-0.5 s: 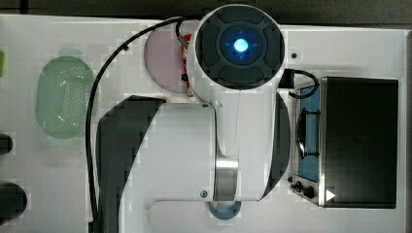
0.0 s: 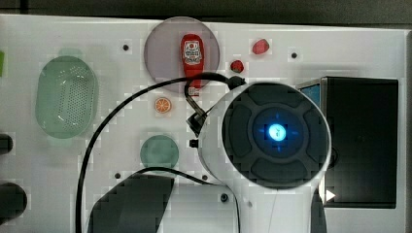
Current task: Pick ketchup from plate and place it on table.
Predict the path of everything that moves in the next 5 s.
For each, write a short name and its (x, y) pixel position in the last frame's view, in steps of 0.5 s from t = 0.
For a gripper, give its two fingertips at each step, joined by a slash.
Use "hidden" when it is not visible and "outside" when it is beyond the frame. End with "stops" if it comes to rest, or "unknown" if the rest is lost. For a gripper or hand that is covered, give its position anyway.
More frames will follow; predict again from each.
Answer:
red ketchup bottle: (192, 63) (192, 63) (192, 63) hidden hidden hidden hidden hidden hidden (194, 71) hidden
gripper: (236, 168)/(204, 132) (226, 132)/(197, 101) (216, 116)/(191, 94) (206, 92)/(178, 81) (207, 81)/(180, 76) (209, 66)/(184, 63) (207, 63)/(183, 61) (203, 59)/(185, 58) (204, 58)/(186, 57) (209, 61)/(186, 57) (229, 72)/(202, 66)

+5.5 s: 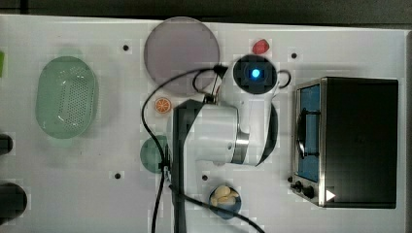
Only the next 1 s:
red ketchup bottle: (223, 130) (217, 150) (214, 156)
gripper: (239, 119)/(217, 113) (233, 145)/(210, 139) (232, 145)/(207, 138)

